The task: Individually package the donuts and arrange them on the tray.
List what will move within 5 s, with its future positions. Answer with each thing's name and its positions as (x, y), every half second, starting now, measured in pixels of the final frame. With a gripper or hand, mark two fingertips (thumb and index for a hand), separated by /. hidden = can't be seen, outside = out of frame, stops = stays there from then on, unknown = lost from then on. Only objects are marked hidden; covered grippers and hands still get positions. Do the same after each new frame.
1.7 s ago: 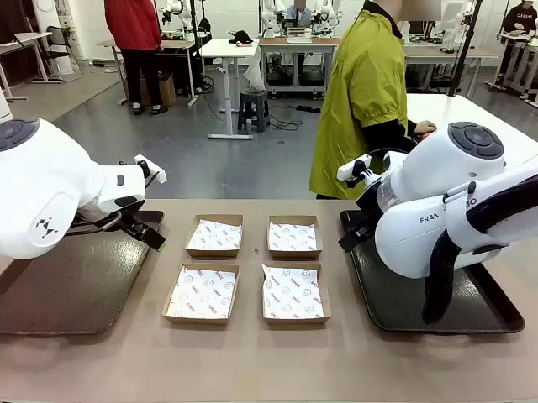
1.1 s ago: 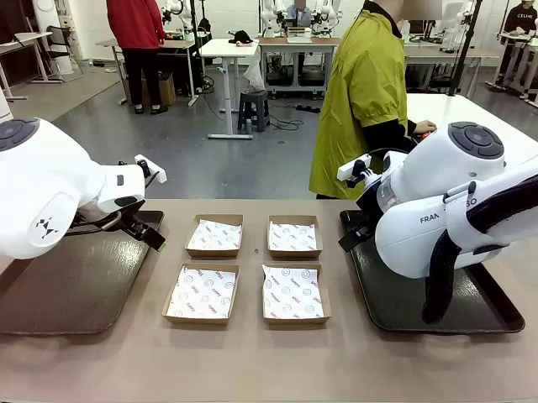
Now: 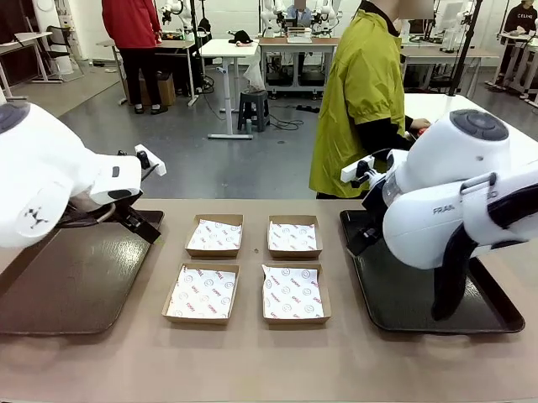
small black serving tray: hidden hidden (410, 139) (364, 139) (312, 139) (283, 150) (270, 160) (256, 170) (248, 177) (253, 176) (263, 170)
yellow frosted donut: hidden hidden (386, 133) (339, 129) (292, 126) (269, 136) (257, 145) (240, 153) (231, 160) (235, 159) (245, 154)
chocolate donut with pastel sprinkles: hidden hidden hidden (348, 139) (302, 138) (268, 149) (252, 160) (237, 171) (229, 181) (234, 179) (245, 172)
red glazed donut: (427, 134) (416, 131) (404, 127) (362, 126) (323, 127) (302, 138) (295, 147) (282, 154) (274, 161) (278, 160) (286, 155)
chocolate donut with golden sprinkles: hidden hidden (432, 134) (384, 135) (331, 137) (301, 152) (291, 163) (280, 173) (274, 182) (278, 180) (287, 174)
hand on the left: outside outside (381, 141)/(381, 149) (325, 134)/(322, 143) (269, 128)/(263, 137) (239, 136)/(231, 145) (222, 143)/(213, 152) (200, 152)/(193, 163) (190, 161)/(182, 172) (194, 159)/(187, 171) (206, 155)/(199, 166)
hand on the right: (429, 125)/(432, 126) (425, 124)/(431, 124) (422, 123)/(430, 122) (386, 126)/(395, 127) (347, 130)/(356, 135) (328, 144)/(336, 152) (325, 154)/(332, 163) (315, 162)/(323, 170) (308, 168)/(318, 176) (310, 168)/(320, 175) (318, 164)/(328, 171)
robot's left gripper: (156, 240)/(131, 219) (109, 242)/(88, 216) (109, 243)/(88, 217) (113, 213)/(100, 212) (58, 180)/(72, 209) (23, 207)/(30, 238) outside/(6, 237) outside/(1, 233) stops
robot's right gripper: (382, 234)/(354, 254) (436, 229)/(405, 254) (436, 231)/(405, 255) (435, 231)/(423, 224) (462, 224)/(485, 184) (496, 231)/(513, 189) (510, 250)/(517, 212) (512, 258)/(515, 221) stops

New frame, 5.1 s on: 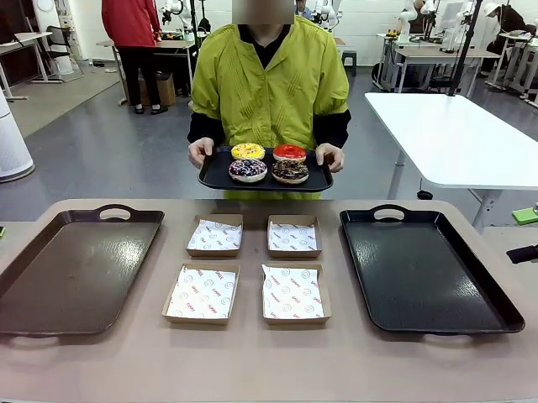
small black serving tray: (266, 169) (271, 167) (274, 165) (275, 165) (274, 165) (274, 164) (274, 161) stops
yellow frosted donut: (248, 153) (253, 151) (256, 149) (257, 149) (257, 149) (256, 149) (256, 147) stops
chocolate donut with pastel sprinkles: (248, 170) (253, 168) (256, 165) (257, 165) (257, 165) (256, 164) (256, 161) stops
chocolate donut with golden sprinkles: (290, 172) (294, 170) (298, 168) (298, 168) (298, 167) (297, 166) (296, 162) stops
hand on the left: (209, 154)/(203, 165) (214, 155)/(208, 164) (219, 155)/(212, 164) (219, 155)/(212, 164) (219, 155)/(212, 164) (219, 154)/(211, 163) stops
robot's right gripper: (512, 258)/(515, 221) (512, 258)/(515, 221) (512, 258)/(515, 221) (512, 256)/(514, 218) (494, 189)/(480, 148) (441, 158)/(409, 130) (395, 173)/(357, 156) (395, 173)/(357, 157) (395, 174)/(357, 157) (378, 184)/(335, 176) (339, 197)/(300, 193)

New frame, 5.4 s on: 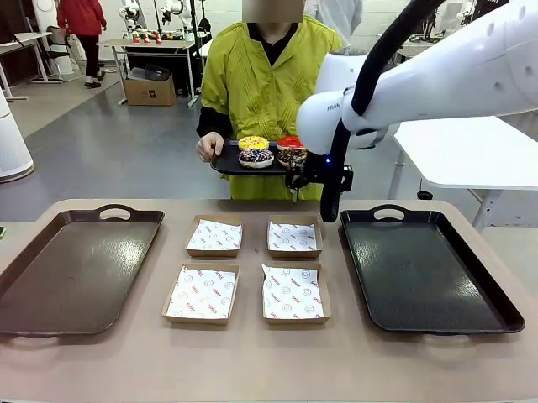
paper-lined cardboard box: (294, 237) (294, 237) (294, 237) (294, 237) (294, 237) (295, 237) (300, 212) (305, 187) (311, 187) stops
hand on the left: (218, 154)/(210, 160) (217, 153)/(210, 159) (217, 152)/(210, 159) (217, 152)/(209, 158) (217, 152)/(209, 158) (217, 153)/(209, 159) (216, 153)/(208, 159) (214, 153)/(207, 159) (219, 146)/(211, 153) (234, 136)/(228, 143) (250, 144)/(261, 147)
robot's right gripper: (331, 203)/(296, 200) (332, 218)/(299, 216) (332, 215)/(299, 213) (329, 230)/(303, 229) (320, 234)/(312, 234) (318, 235)/(315, 235) (315, 221)/(314, 221) (332, 181)/(332, 181) (336, 183)/(336, 182) stops

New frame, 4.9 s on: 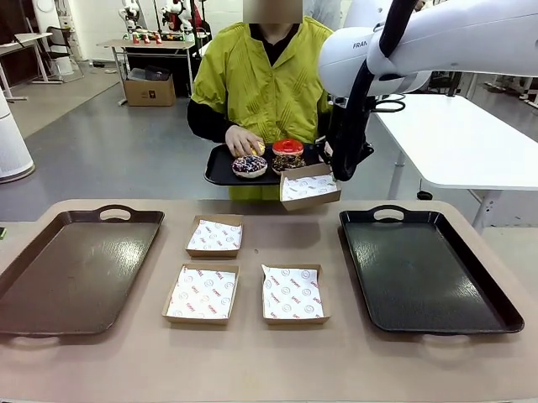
small black serving tray: (268, 164) (271, 165) (273, 167) (273, 168) (265, 168) (255, 169) (256, 168) (262, 166) (271, 163) stops
yellow frosted donut: (250, 148) (247, 126) (293, 168) (304, 187) (313, 189) (363, 197) (388, 205) (392, 211) stops
chocolate donut with pastel sprinkles: (250, 166) (253, 168) (255, 170) (255, 170) (247, 169) (238, 169) (239, 168) (244, 166) (254, 163) (257, 161) (258, 161)
red glazed donut: (288, 148) (290, 149) (292, 150) (292, 151) (284, 153) (276, 154) (277, 154) (283, 152) (292, 149) stops
chocolate donut with golden sprinkles: (288, 165) (292, 167) hidden hidden (287, 168) (278, 169) (279, 168) (285, 167) (293, 164) stops
paper-lined cardboard box: (310, 187) (310, 186) (310, 187) (310, 190) (319, 190) (371, 197) (398, 205) (402, 211) stops
hand on the left: (250, 148)/(261, 153) (250, 129)/(262, 123) (295, 165)/(312, 163) (286, 172)/(299, 174) (202, 161)/(195, 173) (199, 163)/(192, 168) (199, 162)/(193, 167) (205, 160)/(198, 165) (216, 156)/(209, 162) (219, 154)/(212, 160) (220, 154)/(213, 160)
hand on the right: (320, 146)/(330, 157) (322, 147)/(330, 157) (323, 147)/(331, 157) (322, 148)/(331, 158) (318, 158)/(325, 165) (311, 165)/(319, 170) (313, 163)/(321, 169) (319, 162)/(326, 168) (327, 160)/(334, 166) stops
robot's left gripper: outside/(3, 235) outside/(3, 235) outside/(3, 235) outside/(3, 235) (1, 201)/(9, 233) (74, 164)/(61, 189) (128, 154)/(99, 163) (177, 178)/(143, 177) (202, 208)/(169, 205) (205, 212)/(172, 210) (205, 210)/(172, 208)
robot's right gripper: (337, 180)/(336, 180) (337, 180)/(336, 180) (337, 180)/(336, 180) (337, 180)/(336, 180) (339, 180)/(339, 180) (397, 185)/(396, 185) (424, 199)/(423, 199) stops

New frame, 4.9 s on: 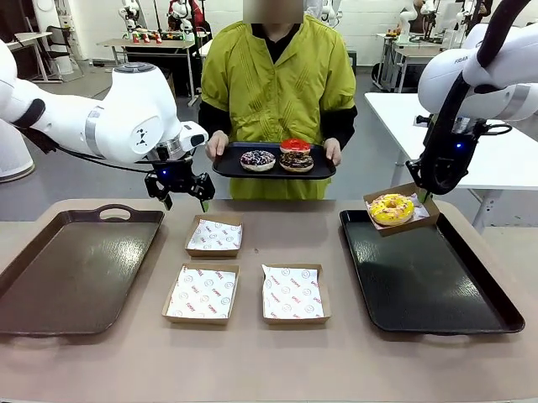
yellow frosted donut: (392, 210) (391, 212) (384, 221) (372, 227) (369, 227) (369, 229) stops
paper-lined cardboard box: (401, 210) (400, 212) (393, 222) (381, 227) (377, 227) (376, 229) (376, 231) stops
paper-lined cardboard box: (215, 236) (215, 236) (215, 236) (215, 236) (215, 236) (215, 236) (215, 236) (214, 237) (213, 227) (212, 202) (211, 176)
hand on the left: (220, 154)/(213, 160) (221, 154)/(214, 160) (222, 154)/(215, 160) (223, 154)/(217, 160) (224, 154)/(218, 160) (224, 155)/(218, 160) (223, 155)/(217, 160) (223, 155)/(217, 160) (224, 151)/(217, 157) (227, 144)/(218, 150) (230, 136)/(219, 144)
robot's left gripper: (205, 210)/(172, 208) (205, 213)/(172, 211) (204, 235)/(171, 232) (207, 234)/(175, 231) (207, 236)/(175, 234) (205, 237)/(179, 236) (196, 240)/(188, 239) (193, 240)/(188, 239) (191, 239)/(190, 239) (190, 211)/(190, 211) (183, 174)/(182, 174)
robot's right gripper: (423, 202)/(422, 202) (422, 204)/(422, 204) (415, 214)/(414, 214) (402, 220)/(401, 220) (396, 220)/(396, 220) (399, 221)/(392, 220) (405, 222)/(386, 219) (412, 221)/(381, 216) (412, 220)/(379, 213) (450, 206)/(428, 184) (533, 199)/(531, 162)

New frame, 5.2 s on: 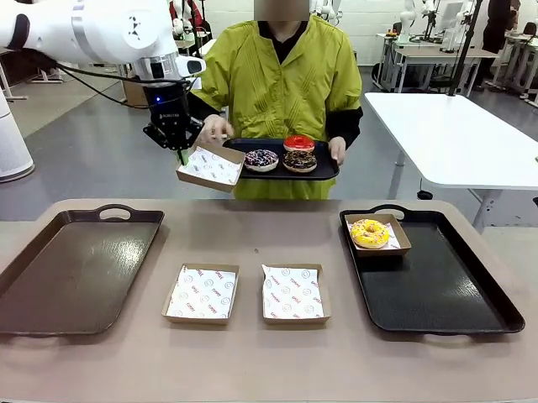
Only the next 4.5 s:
small black serving tray: (278, 159) (278, 159) (277, 159) (277, 161) (278, 162) (275, 164) (266, 167) (266, 167) (270, 165) (274, 163)
chocolate donut with pastel sprinkles: (261, 160) (253, 145) (244, 130) (232, 141) (219, 164) (220, 165) (214, 163) (186, 160) (160, 177) (139, 191)
red glazed donut: (298, 144) (298, 145) (298, 145) (298, 146) (297, 147) (294, 150) (285, 152) (284, 153) (289, 151) (293, 149)
chocolate donut with golden sprinkles: (299, 161) (299, 162) (299, 162) (299, 163) (299, 164) (297, 167) (289, 168) (288, 169) (293, 167) (297, 165)
paper-lined cardboard box: (211, 166) (212, 164) (214, 163) (214, 163) (214, 165) (214, 165) (208, 163) (179, 159) (151, 176) (129, 190)
hand on the left: (231, 133)/(219, 141) (237, 129)/(236, 135) (242, 124)/(252, 128) (238, 137)/(249, 141) (227, 154)/(232, 159) (218, 144)/(212, 153) (212, 147)/(206, 161) (208, 159)/(204, 179) (213, 158)/(207, 169) (217, 156)/(210, 162)
hand on the right: (334, 158)/(340, 164) (333, 158)/(339, 164) (333, 159)/(339, 164) (333, 159)/(339, 165) (333, 160)/(339, 166) (330, 162)/(337, 168) (322, 164)/(328, 170) (322, 164)/(328, 171) (327, 163)/(333, 169) (330, 161)/(336, 168)
robot's left gripper: (185, 165)/(184, 165) (188, 160)/(187, 160) (188, 160)/(188, 160) (188, 160)/(188, 160) (188, 160)/(188, 160) (188, 160)/(188, 160) (188, 160)/(187, 160) (140, 150)/(140, 150) (101, 174)/(101, 174) (106, 186)/(105, 186)
robot's right gripper: outside (524, 218)/(525, 180) (528, 218)/(529, 179) (528, 218)/(529, 179) (528, 218)/(529, 179) (528, 218)/(529, 179) (527, 217)/(527, 179) (478, 194)/(461, 163) (420, 196)/(388, 175) (401, 220)/(368, 204)

